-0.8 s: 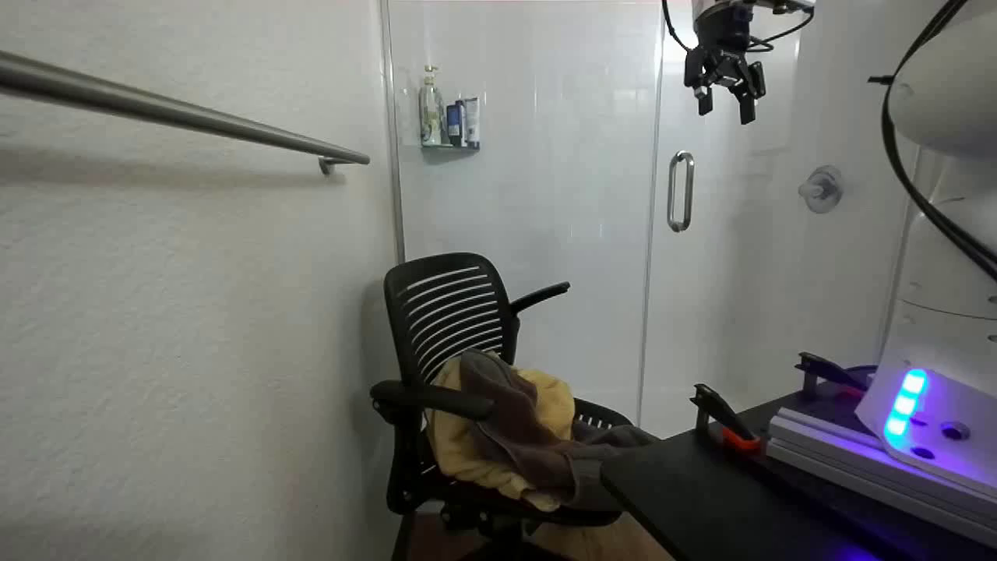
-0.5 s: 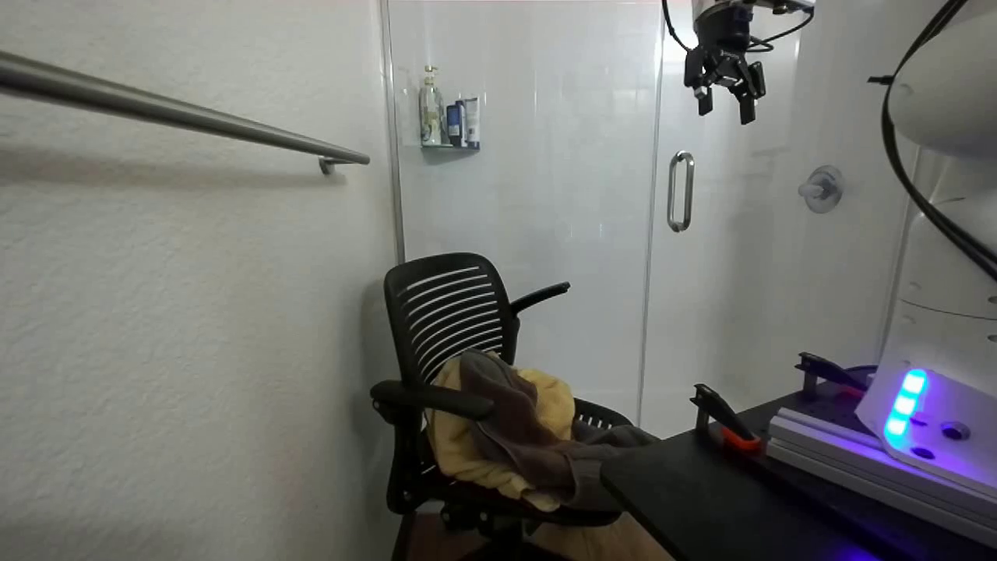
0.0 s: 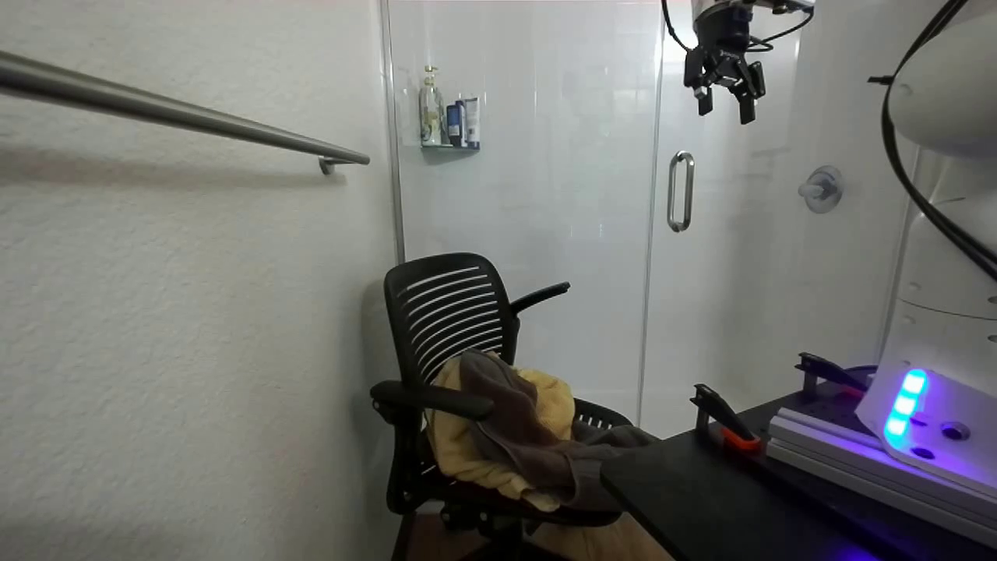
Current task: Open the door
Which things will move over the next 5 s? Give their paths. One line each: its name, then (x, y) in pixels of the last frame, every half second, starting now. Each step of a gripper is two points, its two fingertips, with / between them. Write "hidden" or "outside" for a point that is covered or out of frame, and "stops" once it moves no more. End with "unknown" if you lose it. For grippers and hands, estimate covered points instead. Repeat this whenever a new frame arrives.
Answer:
gripper: (745, 122)/(708, 114) (782, 118)/(743, 129) (772, 126)/(733, 134) (760, 128)/(721, 134) (783, 166)/(743, 172) (763, 156)/(725, 163) (757, 154)/(720, 160) (731, 173)/(697, 177) (710, 170)/(679, 174) (706, 181)/(675, 186) (701, 185)/(677, 188)

